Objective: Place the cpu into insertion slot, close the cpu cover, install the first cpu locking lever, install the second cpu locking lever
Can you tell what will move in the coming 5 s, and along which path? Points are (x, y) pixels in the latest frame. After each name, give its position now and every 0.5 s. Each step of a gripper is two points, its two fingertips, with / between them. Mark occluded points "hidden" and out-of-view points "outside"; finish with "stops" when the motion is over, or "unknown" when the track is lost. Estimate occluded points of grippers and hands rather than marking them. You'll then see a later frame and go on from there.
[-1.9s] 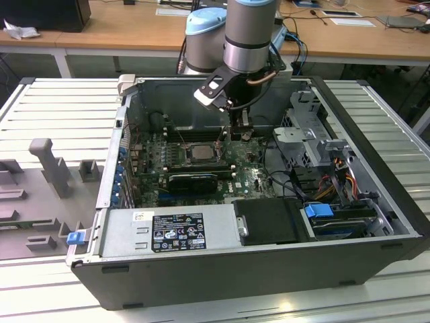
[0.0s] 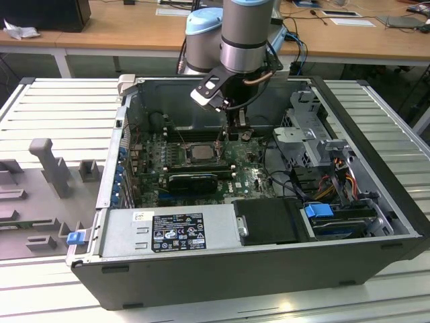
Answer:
metal cpu socket cover: (220, 139) (220, 139) (219, 139) (219, 139) (216, 140) (206, 150) stops
gripper: (232, 141)/(232, 140) (232, 141)/(232, 140) (231, 141)/(231, 140) (230, 141)/(230, 140) (228, 141)/(228, 140) (224, 141)/(224, 140) (220, 142)/(220, 142) (213, 146)/(213, 146) (208, 147)/(208, 146) (205, 147)/(205, 147) (203, 147)/(203, 147)

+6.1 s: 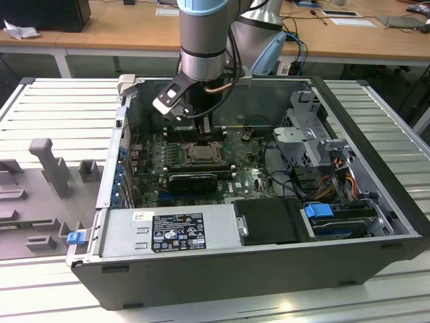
gripper: (202, 146)/(202, 145) (202, 143)/(202, 143) (202, 142)/(202, 141) (202, 141)/(202, 140) (202, 139)/(202, 139) (203, 137)/(203, 137) stops

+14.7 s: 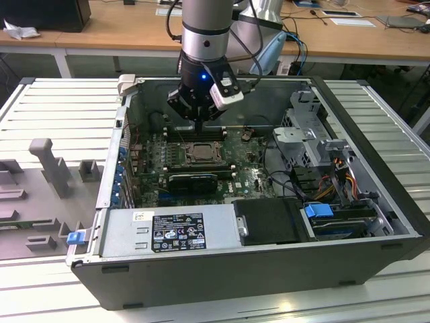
gripper: (198, 134)/(198, 134) (197, 134)/(197, 134) (196, 134)/(196, 134) (196, 134)/(196, 134) (193, 134)/(193, 134) (190, 135)/(189, 135) (184, 135)/(184, 135) (182, 136)/(182, 136) (181, 136)/(181, 136) stops

